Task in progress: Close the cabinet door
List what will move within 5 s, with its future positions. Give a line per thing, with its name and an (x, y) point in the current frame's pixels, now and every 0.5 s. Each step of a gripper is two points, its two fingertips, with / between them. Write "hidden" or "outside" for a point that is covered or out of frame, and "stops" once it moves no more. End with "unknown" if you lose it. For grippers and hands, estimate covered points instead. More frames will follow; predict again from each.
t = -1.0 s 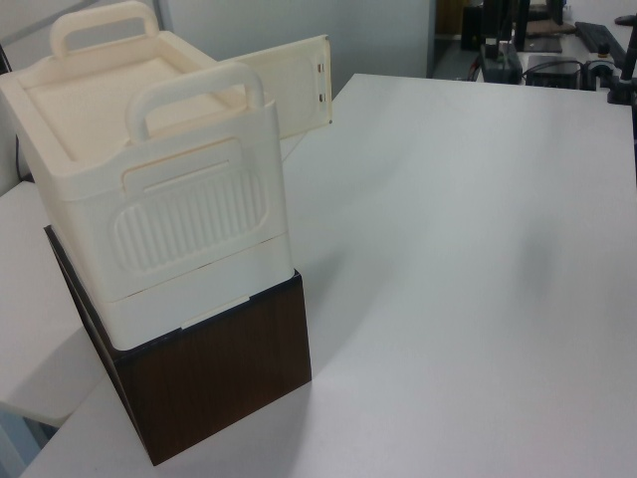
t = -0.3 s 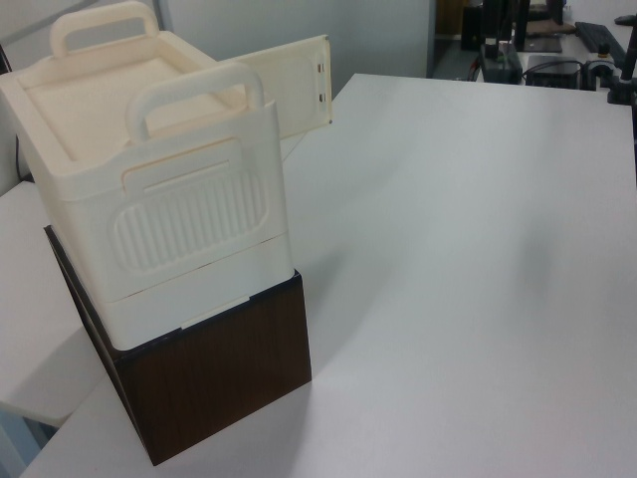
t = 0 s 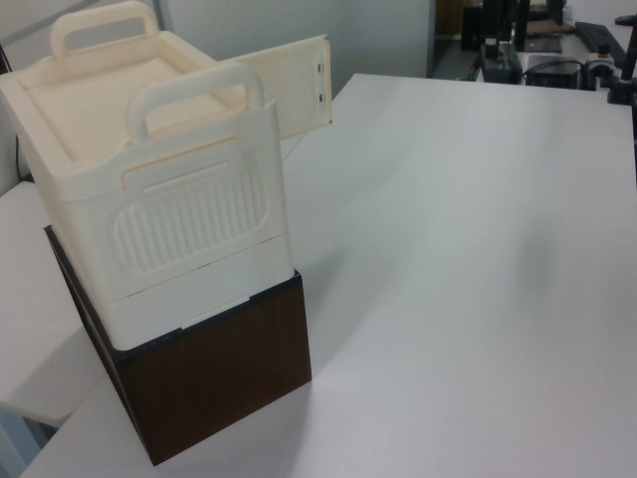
cream plastic cabinet door: (261, 99) (261, 99) (261, 99) (261, 99) (261, 99) (261, 99) (262, 100) (270, 117) (252, 140) (236, 148) (238, 147)
gripper: (507, 41)/(494, 58) (503, 52)/(498, 59) (475, 59)/(473, 62) (383, 48)/(380, 48) (318, 31)/(316, 31) (307, 14)/(305, 13) (314, 48)/(312, 47) (345, 93)/(343, 92) (347, 114)/(342, 113) (340, 143)/(336, 146) (306, 154)/(306, 161)

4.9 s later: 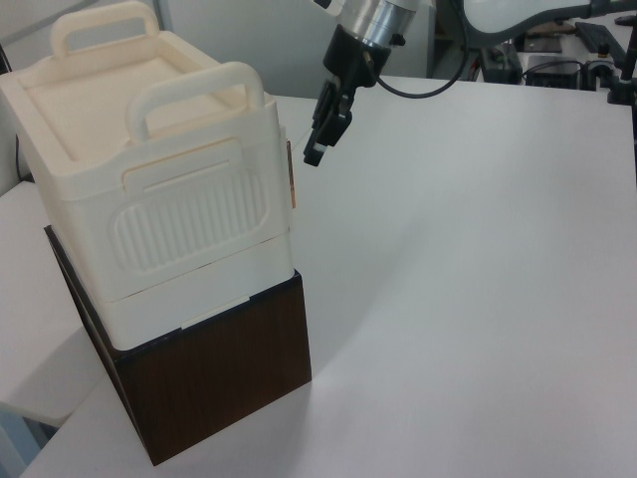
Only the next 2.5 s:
gripper: (310, 155)/(311, 163) (281, 153)/(282, 162) (270, 141)/(270, 150) (388, 105)/(388, 112) (469, 65)/(457, 84) (479, 64)/(464, 82)

